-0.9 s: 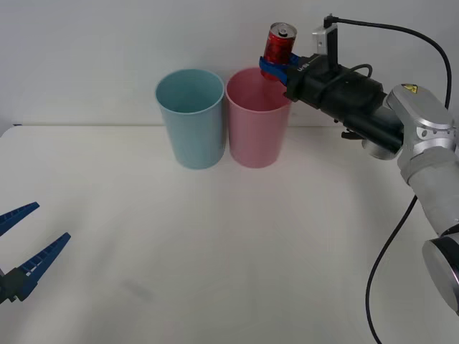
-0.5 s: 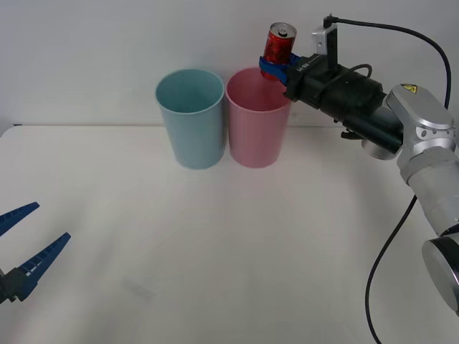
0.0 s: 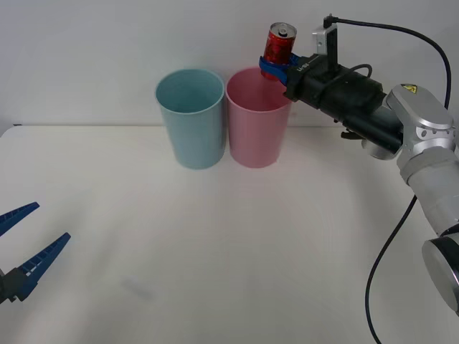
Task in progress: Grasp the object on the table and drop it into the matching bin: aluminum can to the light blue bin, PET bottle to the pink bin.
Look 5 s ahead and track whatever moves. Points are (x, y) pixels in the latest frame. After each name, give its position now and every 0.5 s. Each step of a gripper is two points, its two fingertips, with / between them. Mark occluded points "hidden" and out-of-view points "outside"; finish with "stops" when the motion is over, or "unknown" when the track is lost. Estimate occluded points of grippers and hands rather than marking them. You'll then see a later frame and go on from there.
red aluminum can: (278, 52) (273, 50) (254, 43) (234, 36) (208, 32) (178, 41) (171, 46) hidden hidden hidden hidden
robot's right gripper: (263, 56)/(266, 54) (259, 55)/(261, 53) (241, 49)/(244, 47) (224, 40)/(227, 39) (197, 37)/(200, 36) (169, 48)/(172, 47) (161, 54)/(165, 52) (148, 59)/(179, 47) (149, 60)/(187, 44) (171, 55)/(206, 36) (216, 83)/(248, 57)

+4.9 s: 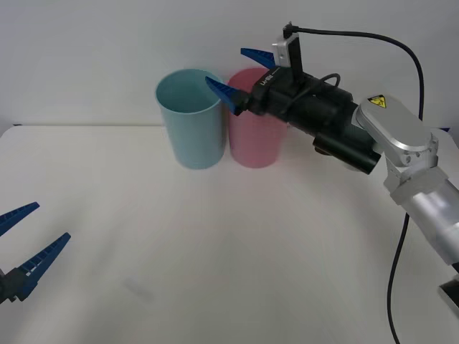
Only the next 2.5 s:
robot's right gripper: (209, 78)/(241, 53) (271, 128)/(299, 95) (332, 180)/(363, 142) (376, 233)/(411, 194) (387, 249)/(421, 208) (387, 249)/(421, 209)

